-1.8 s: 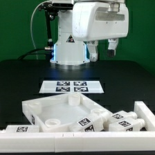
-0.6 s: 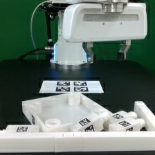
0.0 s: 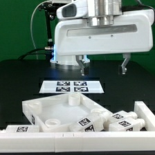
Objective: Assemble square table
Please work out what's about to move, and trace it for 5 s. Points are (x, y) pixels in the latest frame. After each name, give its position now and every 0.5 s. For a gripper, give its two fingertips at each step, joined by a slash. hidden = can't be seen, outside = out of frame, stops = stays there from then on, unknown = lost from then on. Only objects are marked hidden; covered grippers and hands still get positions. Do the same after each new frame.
white table leg with tags: (89, 123) (89, 123) (89, 123) (89, 123) (89, 123) (89, 123) (89, 121) (98, 95) (107, 76) (108, 71) (97, 70)
gripper: (88, 74)/(118, 73) (91, 73)/(119, 73) (102, 80)/(123, 84) (93, 90)/(115, 96) (86, 108)/(105, 117) (87, 114)/(107, 124) (93, 117)/(101, 121) (100, 88)/(110, 91) (113, 65)/(123, 66) (117, 62)/(128, 63) (109, 63)/(119, 64)

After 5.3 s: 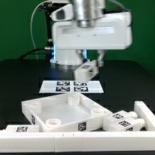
white table leg with tags: (87, 71) (61, 75) (36, 79) (29, 89) (35, 92) (38, 93) stops
gripper: (84, 66)/(94, 66) (66, 71)/(76, 71) (36, 73)/(45, 74) (29, 86)/(38, 87) (37, 83)/(52, 84) (65, 70)/(87, 71) (74, 73)/(98, 74) (98, 72)/(122, 74) (98, 70)/(123, 72) (119, 83)/(142, 89) (116, 90)/(139, 97)

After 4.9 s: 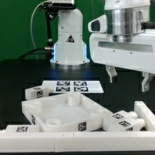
white table leg with tags: (119, 120) (119, 120) (119, 120) (119, 120) (119, 115) (121, 104) (122, 93) (119, 86) (111, 85) (103, 85) (100, 87)
gripper: (117, 85)/(140, 92) (116, 102)/(139, 111) (117, 108)/(139, 117) (113, 108)/(135, 118) (117, 110)/(130, 115) (122, 101)/(132, 105) (124, 77)/(134, 79) (118, 71)/(129, 72) (113, 70)/(123, 70) (99, 77)/(107, 78) (96, 83)/(105, 84)

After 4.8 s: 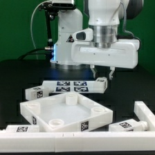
white table leg with tags: (101, 85) (99, 91) stops
gripper: (99, 78)/(108, 79) (97, 85)/(106, 86) (97, 75)/(114, 76) (111, 67)/(136, 69) (112, 68)/(137, 70) (114, 89)/(143, 89) (114, 90)/(143, 91) (120, 96)/(147, 101) (122, 102)/(147, 110) (132, 108)/outside (122, 113)/(143, 126)

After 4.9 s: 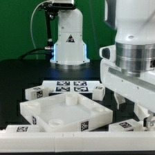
white table leg with tags: (127, 128) (127, 128) (125, 127) (124, 119) (121, 119) (116, 123) stops
gripper: (125, 112)/(147, 124) (124, 117)/(145, 131) (128, 120)/(141, 128) (133, 119)/(140, 123) (139, 88)/(143, 89) (141, 86)/(145, 87) (131, 90)/outside (117, 104)/(150, 109) (114, 111)/(148, 115) (102, 119)/(135, 124) (98, 123)/(130, 128)

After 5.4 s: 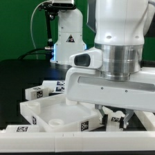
white table leg with tags: (115, 123) (116, 123) (116, 123) (116, 123) (116, 123) (121, 120) (125, 114) (128, 98) (130, 82) (129, 78) (129, 77)
gripper: (104, 124)/(122, 127) (115, 124)/(115, 124) (111, 123)/(116, 124) (100, 120)/(128, 125) (103, 125)/(134, 131) (111, 127)/(125, 129) (120, 108)/(134, 109) (121, 95)/(135, 96) (123, 78)/(135, 79) (124, 79)/(136, 80) (122, 78)/(132, 78)

